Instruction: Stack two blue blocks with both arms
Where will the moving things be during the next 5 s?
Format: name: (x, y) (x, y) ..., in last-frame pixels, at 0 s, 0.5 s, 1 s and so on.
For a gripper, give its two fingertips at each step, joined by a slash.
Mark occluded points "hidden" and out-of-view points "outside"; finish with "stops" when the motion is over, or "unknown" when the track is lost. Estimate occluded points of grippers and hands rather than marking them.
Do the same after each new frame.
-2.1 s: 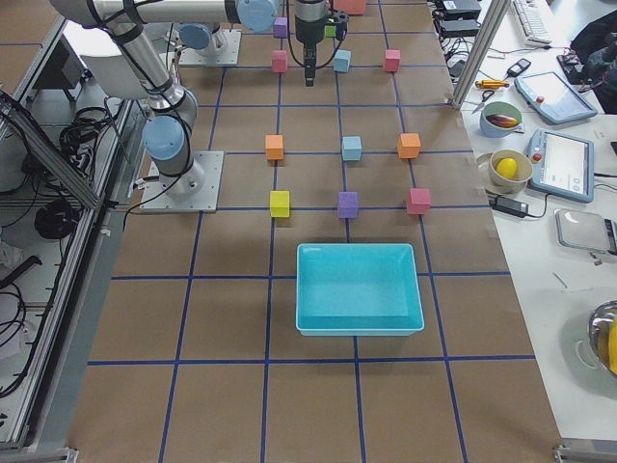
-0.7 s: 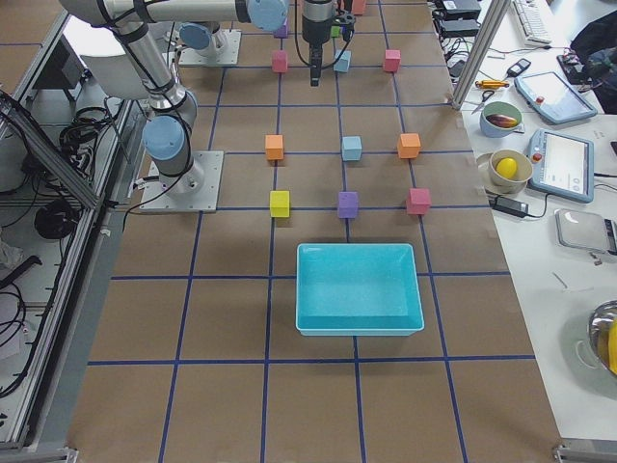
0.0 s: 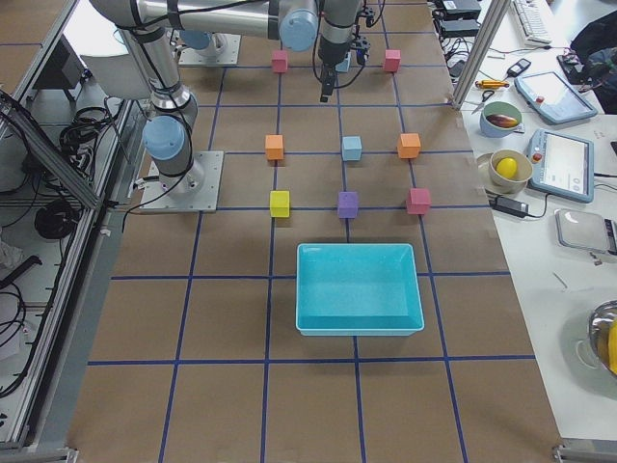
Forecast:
light blue block: (352, 148) (352, 148) (352, 148) (352, 148) (351, 147) (344, 131) (336, 112) (330, 99) stops
robot's left gripper: (345, 42)/(346, 55) (341, 51)/(341, 63) (343, 54)/(342, 66) (343, 55)/(341, 67) (342, 59)/(341, 67) (344, 58)/(342, 65) (344, 57)/(342, 64) (345, 55)/(343, 63) (347, 51)/(346, 59) (345, 47)/(344, 54) (341, 50)/(340, 57)
robot's right gripper: (320, 78)/(320, 97) (352, 101)/(354, 120) (367, 123)/(369, 142) (362, 135)/(364, 153) (358, 142)/(359, 153) (359, 119)/(359, 129) (346, 96)/(346, 105) (337, 94)/(337, 102) (333, 96)/(334, 104) (338, 87)/(339, 103) (350, 87)/(350, 104)

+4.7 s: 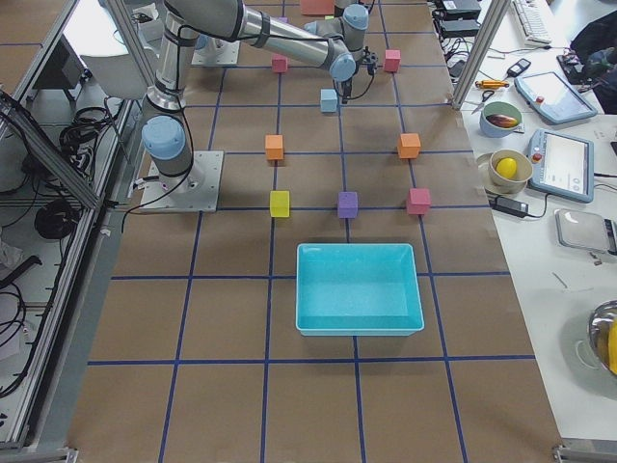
robot's left gripper: (344, 48)/(342, 55) (339, 53)/(339, 60) (336, 62)/(337, 70) (332, 73)/(333, 82) (330, 79)/(331, 88) (329, 83)/(330, 91) (329, 85)/(329, 94) (330, 81)/(331, 93) (337, 59)/(339, 73) (339, 14)/(338, 27) outside
robot's right gripper: (342, 86)/(343, 102) (352, 88)/(352, 106) (337, 76)/(335, 94) (331, 71)/(330, 90) (331, 70)/(329, 90) (329, 63)/(327, 83) stops

